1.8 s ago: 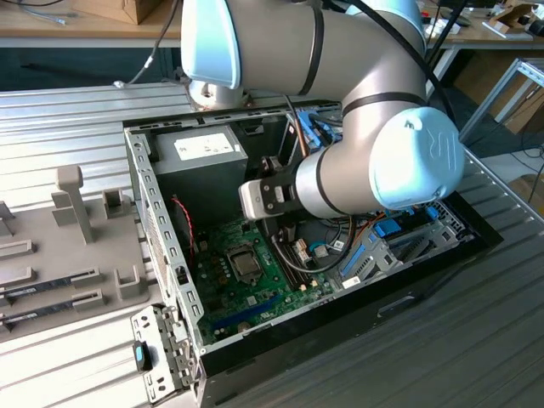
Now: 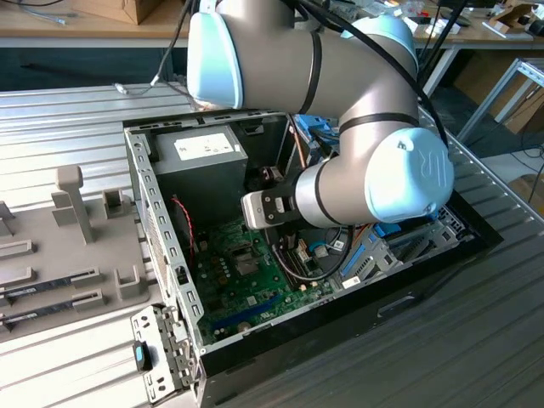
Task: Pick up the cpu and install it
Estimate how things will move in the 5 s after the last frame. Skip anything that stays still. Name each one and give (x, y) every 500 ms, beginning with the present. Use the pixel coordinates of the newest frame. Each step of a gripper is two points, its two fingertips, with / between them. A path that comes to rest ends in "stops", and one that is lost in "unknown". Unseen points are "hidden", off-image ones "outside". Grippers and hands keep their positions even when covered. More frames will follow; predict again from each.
gripper: (255, 213)/(255, 214) (254, 217)/(254, 217) (254, 220)/(254, 220) (255, 217)/(255, 218) (259, 225)/(259, 225) (261, 218)/(261, 219) (263, 220)/(263, 220) (265, 225)/(265, 225) (261, 226)/(261, 226) (257, 227)/(257, 228) (254, 226)/(254, 226)

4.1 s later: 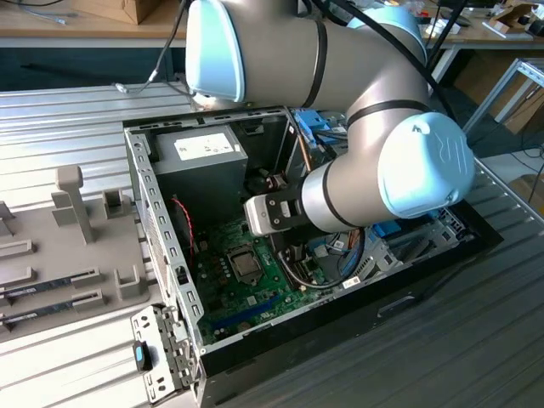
metal CPU socket cover: (244, 263) (244, 262) (243, 260) (243, 258) (243, 256) (242, 255) (242, 252) (239, 244) (237, 239) (235, 237) (234, 235)
gripper: (259, 226)/(259, 227) (256, 227)/(256, 227) (254, 226)/(254, 226) (252, 228)/(252, 228) (251, 231)/(251, 231) (251, 229)/(251, 229) (253, 226)/(253, 227) (254, 223)/(254, 223) (252, 218)/(252, 218) (250, 213)/(250, 214) (247, 208)/(247, 208)

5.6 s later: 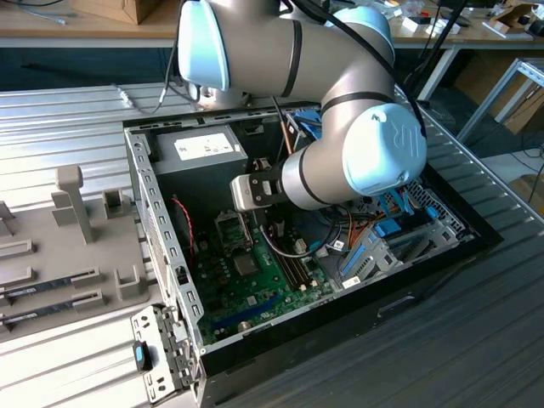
gripper: (247, 206)/(247, 206) (249, 210)/(249, 211) (252, 222)/(252, 222) (255, 226)/(255, 226) (255, 225)/(255, 225) (257, 221)/(257, 221) (258, 212)/(258, 212) (255, 204)/(255, 204) (256, 208)/(256, 208) (258, 212)/(258, 212) (258, 212)/(259, 212)

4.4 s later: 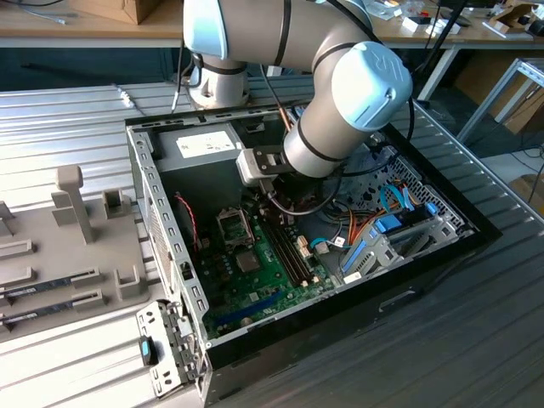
gripper: (258, 212)/(258, 212) (258, 212)/(258, 212) (260, 211)/(260, 211) (261, 210)/(261, 210) (252, 209)/(252, 210) (249, 203)/(249, 203) stops

